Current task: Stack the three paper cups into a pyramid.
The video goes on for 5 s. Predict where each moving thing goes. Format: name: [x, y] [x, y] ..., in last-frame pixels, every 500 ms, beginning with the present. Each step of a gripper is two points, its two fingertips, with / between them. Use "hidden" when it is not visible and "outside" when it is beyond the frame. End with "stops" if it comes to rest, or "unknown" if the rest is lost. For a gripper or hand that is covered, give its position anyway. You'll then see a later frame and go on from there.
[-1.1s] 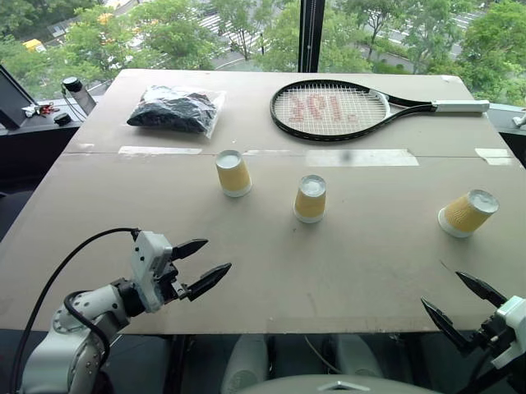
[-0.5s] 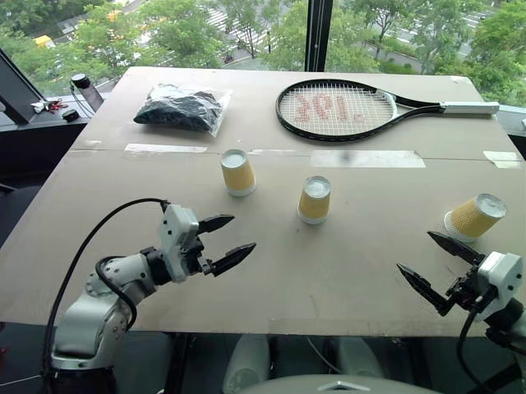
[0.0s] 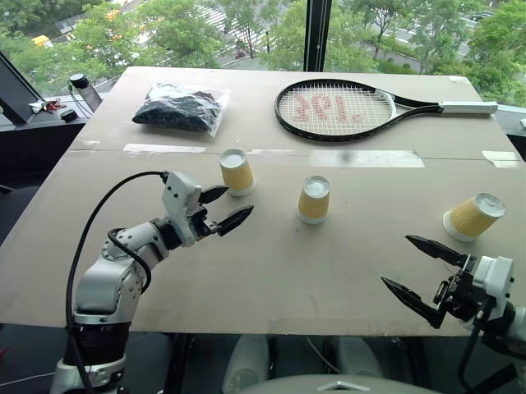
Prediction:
yellow paper cup: [313, 199] [313, 199] [311, 194] [305, 187] [292, 179] [289, 179] [289, 179] [289, 179] [289, 179] [284, 179] [284, 179]
yellow paper cup: [473, 217] [473, 217] [473, 217] [473, 217] [473, 217] [473, 217] [473, 217] [470, 217] [438, 212] [336, 184] [330, 183]
left gripper: [228, 187]/[254, 206] [284, 186]/[305, 208] [303, 179]/[323, 198] [301, 171]/[320, 185] [288, 165]/[307, 176] [276, 175]/[301, 195] [273, 219]/[288, 251] [275, 225]/[285, 266] [257, 225]/[270, 260] [229, 229]/[248, 256] [225, 220]/[246, 244]
right gripper: [381, 277]/[405, 236] [380, 279]/[407, 240] [380, 280]/[410, 243] [381, 280]/[412, 242] [381, 272]/[413, 235] [395, 256]/[432, 228] [454, 212]/[504, 206] [454, 202]/[494, 201] [427, 198]/[460, 191] [323, 180]/[347, 160] [317, 178]/[339, 159]

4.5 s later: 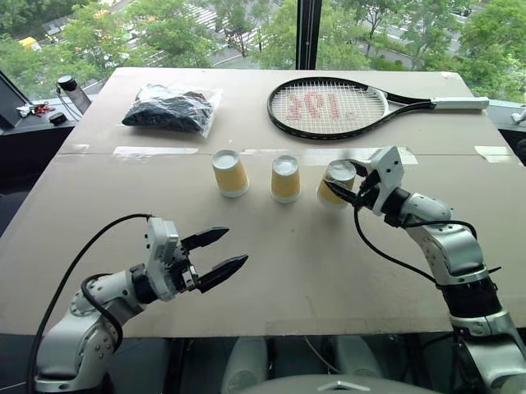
yellow paper cup: [284, 179] [284, 179] [284, 179] [284, 179] [284, 179] [284, 179] [287, 179] [295, 179] [302, 178] stops
yellow paper cup: [336, 184] [330, 183] [325, 182] [326, 182] [326, 182] [326, 182] [327, 182] [330, 182] [334, 182] stops
yellow paper cup: [230, 174] [229, 174] [228, 174] [228, 174] [228, 174] [231, 174] [240, 173] [252, 171] [278, 147] [318, 143] [323, 144]
left gripper: [229, 229]/[248, 256] [225, 220]/[246, 244] [221, 210]/[244, 231] [216, 196]/[242, 215] [211, 169]/[240, 184] [221, 158]/[247, 170] [230, 160]/[253, 170] [243, 159]/[265, 169] [270, 134]/[292, 146] [313, 129]/[333, 145] [309, 133]/[328, 150]
right gripper: [323, 180]/[347, 160] [317, 178]/[339, 159] [313, 178]/[333, 157] [314, 184]/[336, 153] [340, 224]/[361, 182] [351, 233]/[376, 192] [355, 236]/[382, 195] [358, 238]/[386, 198] [367, 241]/[397, 202] [389, 249]/[424, 210] [409, 252]/[447, 212]

